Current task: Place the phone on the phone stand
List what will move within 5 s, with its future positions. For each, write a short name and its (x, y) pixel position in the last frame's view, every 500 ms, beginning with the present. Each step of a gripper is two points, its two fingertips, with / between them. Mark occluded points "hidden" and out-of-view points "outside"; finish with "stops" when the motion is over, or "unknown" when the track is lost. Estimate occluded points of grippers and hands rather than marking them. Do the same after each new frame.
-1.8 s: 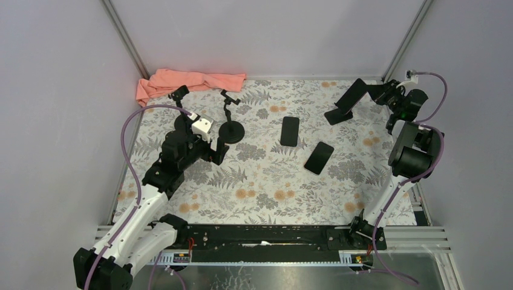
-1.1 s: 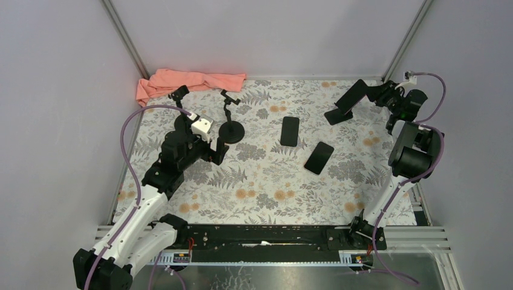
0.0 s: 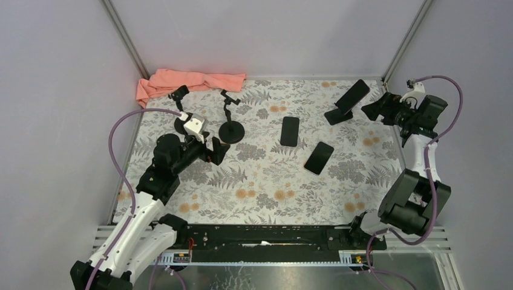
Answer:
black phone stand with round base: (231, 119) (231, 119) (231, 119) (230, 118) (239, 126) (255, 142) (272, 157) (276, 161) stops
left gripper: (215, 137)/(230, 146) (210, 115)/(229, 129) (211, 100)/(230, 116) (217, 95)/(229, 108) (232, 105)/(239, 116) (254, 123)/(257, 133) (276, 141)/(275, 150) (272, 141)/(272, 154) (257, 140)/(262, 152) (257, 141)/(264, 150) (268, 142)/(272, 152)
right gripper: (361, 107)/(368, 117) (347, 128)/(352, 136) (340, 138)/(345, 145) stops

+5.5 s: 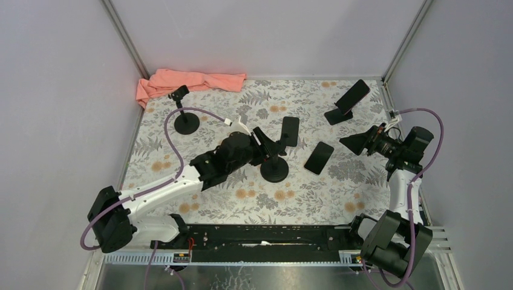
black phone stand with round base: (276, 161) (277, 161) (278, 161) stops
left gripper: (278, 143)/(281, 153) (281, 143)/(283, 153) (284, 144)/(285, 153) (286, 144)/(286, 151) (288, 144)/(287, 150) (291, 143)/(288, 148) (290, 143)/(287, 148) (282, 135)/(281, 139) (262, 131)/(264, 135) (241, 132)/(245, 140) (223, 130)/(231, 145)
right gripper: (339, 139)/(344, 146) (339, 139)/(344, 146) (339, 139)/(344, 146) (325, 145)/(329, 152) (311, 150)/(313, 158) (297, 156)/(297, 164) (295, 156)/(295, 164) (293, 154)/(299, 160) (305, 150)/(315, 157) (316, 146)/(328, 154) (316, 144)/(331, 149)

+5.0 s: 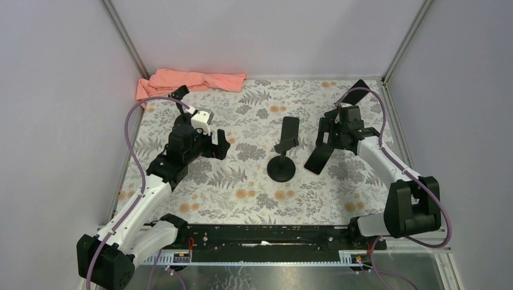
black smartphone: (319, 158) (319, 158) (319, 158) (319, 158) (318, 158) (317, 158) (317, 158) (316, 162) (315, 159) (311, 160) (307, 162)
left gripper: (221, 130)/(230, 145) (220, 129)/(228, 144) (219, 128)/(228, 143) (218, 127)/(227, 143) (218, 127)/(227, 143) (218, 127)/(227, 143) (218, 127)/(227, 143) (222, 132)/(234, 149) (251, 170)/(257, 176) (266, 174)/(270, 180) (278, 176)/(282, 182)
right gripper: (316, 143)/(331, 148) (313, 147)/(331, 155) (310, 147)/(330, 156) (308, 148)/(331, 156) (306, 149)/(330, 156) (305, 151)/(329, 155) (306, 151)/(328, 155) (307, 155)/(326, 157) (307, 150)/(325, 153) (304, 150)/(321, 154) (301, 152)/(316, 156)

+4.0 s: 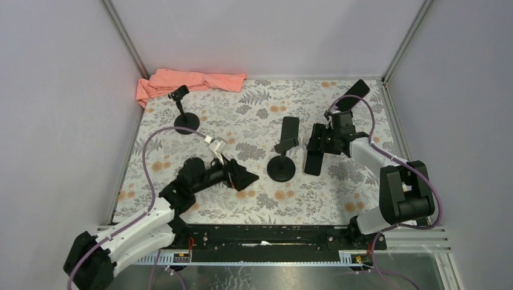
black smartphone: (315, 159) (311, 160) (306, 162) (302, 163) (297, 165) (292, 172) (291, 182) (294, 186) (297, 187) (299, 181) (302, 176)
left gripper: (254, 173)/(259, 179) (267, 174)/(271, 181) (279, 176)/(283, 183) (290, 176)/(293, 184) (287, 177)/(290, 184) (283, 183)/(286, 189) (283, 192)/(284, 197) (283, 196)/(285, 200) (283, 197)/(285, 201) (285, 191)/(287, 196) (290, 189)/(292, 193)
right gripper: (307, 149)/(325, 152) (304, 150)/(320, 154) (300, 152)/(316, 156) (297, 153)/(311, 158) (299, 153)/(307, 159) (304, 153)/(312, 160) (314, 155)/(328, 161) (322, 152)/(323, 165) (325, 152)/(318, 170) (321, 159)/(317, 178) (319, 156)/(316, 177)

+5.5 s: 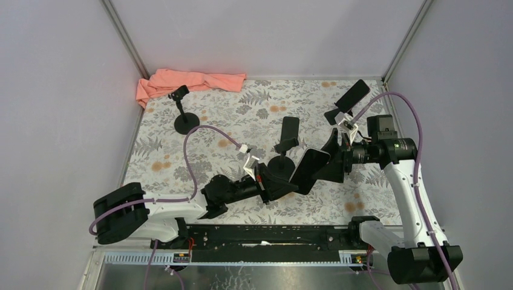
black phone stand with round base: (282, 161) (282, 161) (282, 161) (282, 161) (282, 161) (282, 161) (282, 161) (283, 162) (285, 166) (287, 168) (289, 169)
black smartphone: (309, 171) (309, 170) (310, 168) (316, 166) (319, 167) (319, 167) (319, 167) (319, 167) (319, 167) (315, 165) (301, 159)
left gripper: (297, 185)/(298, 189) (296, 182)/(299, 188) (293, 176)/(297, 184) (281, 158)/(284, 168) (273, 148)/(278, 156) (274, 144)/(280, 152) (281, 143)/(285, 151) (286, 143)/(288, 151) (289, 146)/(289, 154) (289, 150)/(287, 157) (289, 151)/(287, 159)
right gripper: (318, 154)/(312, 176) (317, 156)/(311, 171) (317, 157)/(311, 166) (322, 157)/(317, 165) (325, 159)/(319, 166) (325, 159)/(319, 166) (325, 159)/(319, 166) (325, 159)/(319, 166) (325, 159)/(319, 166) (320, 157)/(315, 164) (307, 150)/(302, 158)

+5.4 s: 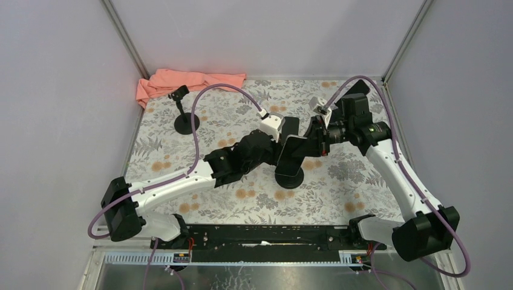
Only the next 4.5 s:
black phone stand with round base: (289, 170) (291, 172) (293, 178) (294, 181) (294, 181) (295, 180) (295, 178) (296, 176) (297, 174) (297, 172)

